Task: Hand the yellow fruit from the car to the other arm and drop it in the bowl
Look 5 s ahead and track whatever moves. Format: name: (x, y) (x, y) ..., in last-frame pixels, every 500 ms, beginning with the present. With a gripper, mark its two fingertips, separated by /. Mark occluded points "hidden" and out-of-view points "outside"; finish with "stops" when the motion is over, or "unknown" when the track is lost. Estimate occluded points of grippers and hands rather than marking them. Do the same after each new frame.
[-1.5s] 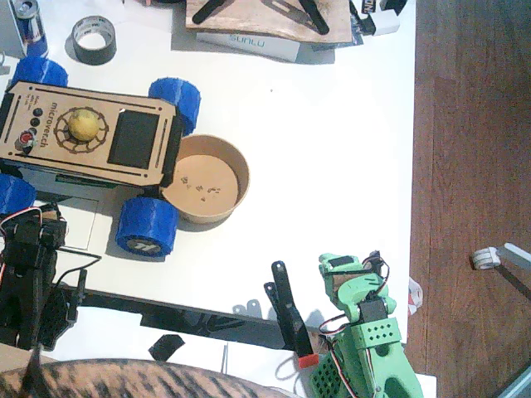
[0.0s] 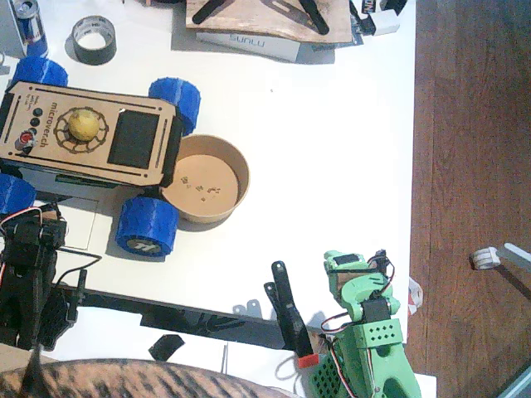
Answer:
left gripper: (51, 208)/(49, 215) (53, 207)/(50, 213) (54, 205)/(51, 212) (61, 182)/(58, 189) (70, 144)/(67, 153) (74, 121)/(72, 135) (74, 114)/(71, 134) (73, 108)/(71, 134) (70, 108)/(69, 138) (70, 106)/(68, 138) (78, 107)/(74, 138)

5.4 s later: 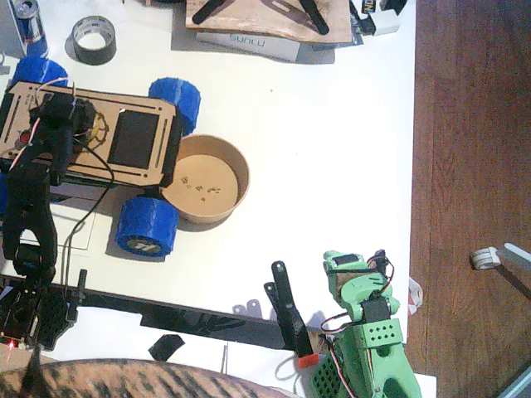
yellow fruit: (83, 125) (83, 125) (84, 125) (112, 152) (142, 215) (167, 267) (179, 284) stops
left gripper: (85, 107)/(80, 138) (86, 109)/(80, 138) (86, 112)/(80, 138) (113, 138)/(107, 165) (144, 202)/(140, 229) (170, 253)/(167, 282) (183, 269)/(178, 299) stops
right gripper: (325, 255)/(325, 265) (325, 255)/(325, 265) (325, 255)/(325, 265) (308, 257)/(311, 266) (279, 261)/(283, 264) (251, 278)/(256, 274) (226, 299)/(240, 283) (204, 305)/(228, 277) (188, 291)/(214, 271) (173, 274)/(197, 262) (161, 269)/(186, 262)

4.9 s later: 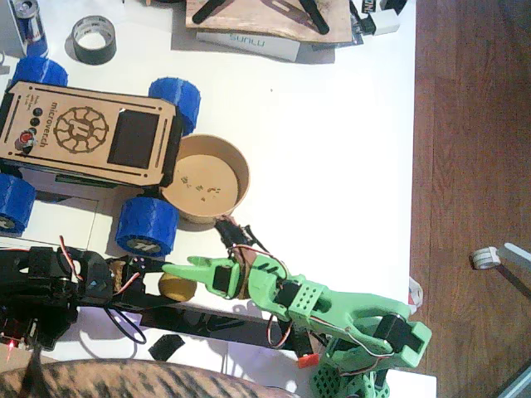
yellow fruit: (178, 284) (177, 285) (177, 286) (177, 286) (177, 284) (209, 250) (241, 216) (265, 184) (254, 163) (242, 160) (228, 162)
left gripper: (183, 269)/(178, 299) (182, 270)/(178, 300) (182, 270)/(178, 301) (182, 270)/(178, 301) (183, 268)/(178, 301) (181, 274)/(178, 300) (180, 281)/(178, 299) (170, 277)/(170, 288) (127, 233)/(126, 241) (101, 219)/(100, 227) (79, 214)/(77, 221)
right gripper: (163, 268)/(187, 260) (156, 274)/(181, 270) (150, 280)/(175, 280) (149, 283)/(173, 284) (152, 282)/(171, 283) (187, 243)/(202, 248) (223, 204)/(233, 212) (251, 169)/(256, 181) (246, 146)/(249, 166) (235, 143)/(238, 165) (222, 146)/(226, 168)

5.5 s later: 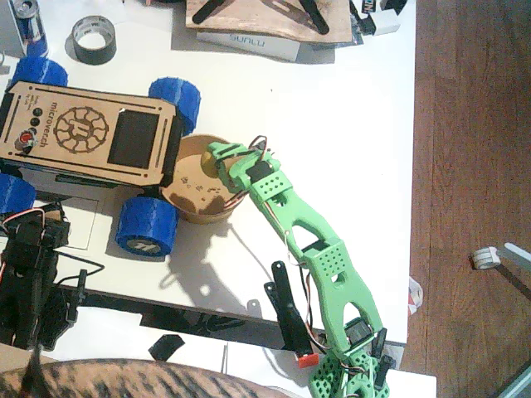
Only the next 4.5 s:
yellow fruit: (215, 163) (202, 162) (183, 163) (178, 170) stops
right gripper: (209, 148)/(215, 171) (207, 145)/(216, 171) (211, 151)/(219, 172) (232, 164)/(234, 176) (288, 185)/(289, 196) (319, 215)/(318, 224) (322, 238)/(321, 247) (319, 249)/(319, 258) (318, 257)/(317, 266) (317, 259)/(317, 268)

